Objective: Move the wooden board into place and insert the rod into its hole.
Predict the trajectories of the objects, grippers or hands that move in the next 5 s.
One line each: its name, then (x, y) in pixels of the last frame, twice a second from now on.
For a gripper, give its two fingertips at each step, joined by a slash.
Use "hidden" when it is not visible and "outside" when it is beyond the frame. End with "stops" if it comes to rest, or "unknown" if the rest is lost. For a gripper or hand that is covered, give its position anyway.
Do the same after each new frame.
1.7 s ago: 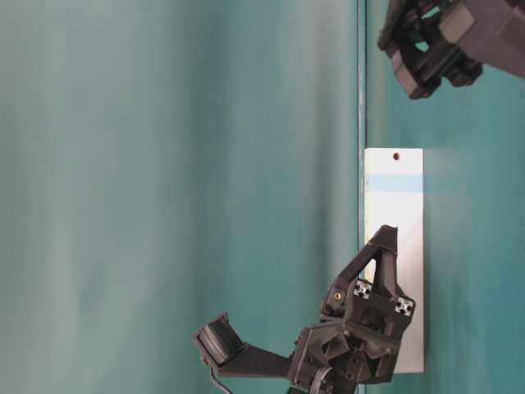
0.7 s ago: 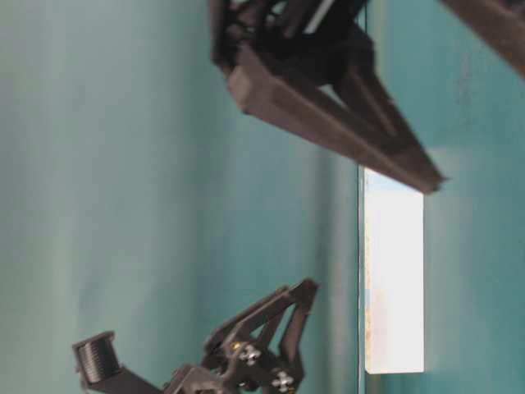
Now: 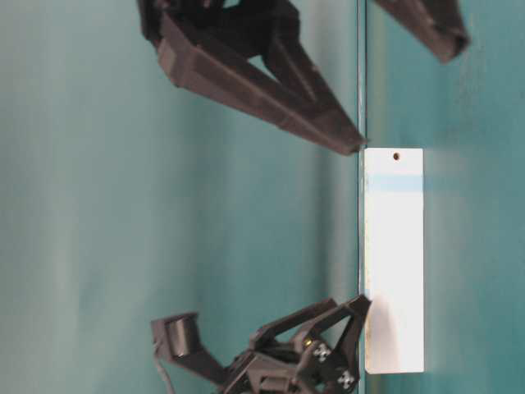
white wooden board: (394, 260) (394, 260) (393, 258) (356, 241) (320, 196) (365, 108) (438, 77) (484, 72) (489, 59) stops
left gripper: (367, 298)/(334, 301) (408, 287)/(359, 295) (420, 278)/(377, 288) (386, 256)/(352, 267) (357, 208)/(327, 221) (406, 102)/(374, 124) (472, 12)/(436, 38) (523, 0)/(488, 20) (523, 0)/(497, 0) stops
right gripper: (358, 146)/(456, 52) (324, 138)/(413, 43) (304, 115)/(378, 20) (264, 84)/(329, 5) (215, 52)/(275, 0) (193, 23)/(249, 0) (195, 14)/(250, 0) (213, 7)/(267, 0) outside outside outside

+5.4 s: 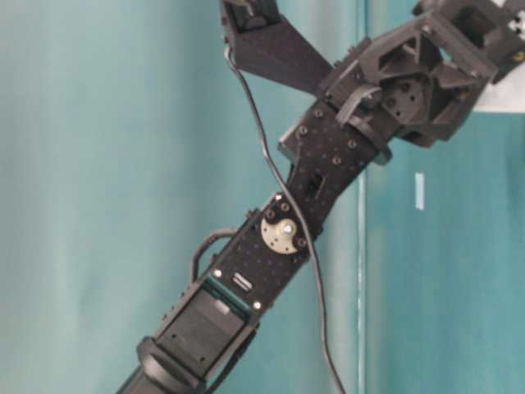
left gripper: (523, 0)/(492, 0) (523, 36)/(493, 52) (523, 89)/(487, 114) (523, 58)/(459, 98) (523, 66)/(486, 111) (523, 71)/(492, 111) stops
right gripper: outside outside outside (267, 37)/(328, 0) (395, 127)/(476, 64) outside outside outside outside outside outside

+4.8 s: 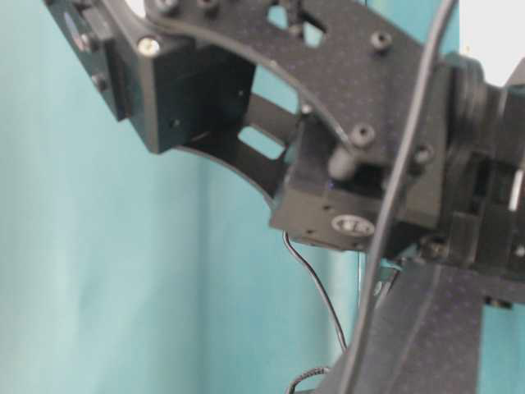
small wooden rod: hidden hidden hidden (505, 231) (360, 185) (287, 70) (337, 44) (402, 48) (408, 54) (427, 58) (452, 57)
left gripper: (523, 74)/(495, 112) (523, 74)/(495, 112) (523, 74)/(495, 112) (523, 74)/(497, 112) (523, 74)/(497, 112) (523, 73)/(496, 112) (523, 68)/(490, 110) (523, 64)/(484, 108) (523, 64)/(487, 99) (523, 64)/(489, 94) (523, 64)/(489, 94)
right gripper: outside outside outside (509, 271)/(488, 238) (351, 220)/(344, 196) (268, 99)/(274, 83) (316, 67)/(325, 53) (380, 67)/(390, 54) (387, 72)/(398, 60) (406, 78)/(418, 65) (430, 77)/(443, 64)

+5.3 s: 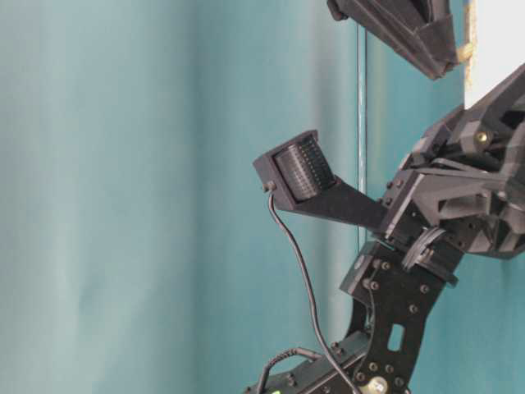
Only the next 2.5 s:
small wooden rod: (463, 54) (464, 51) (466, 49) hidden hidden (473, 40)
right gripper: (441, 74)/(454, 61) (445, 64)/(459, 51) (452, 57)/(466, 44) (462, 64)/(475, 51) (456, 48)/(476, 32) (446, 26)/(474, 6)

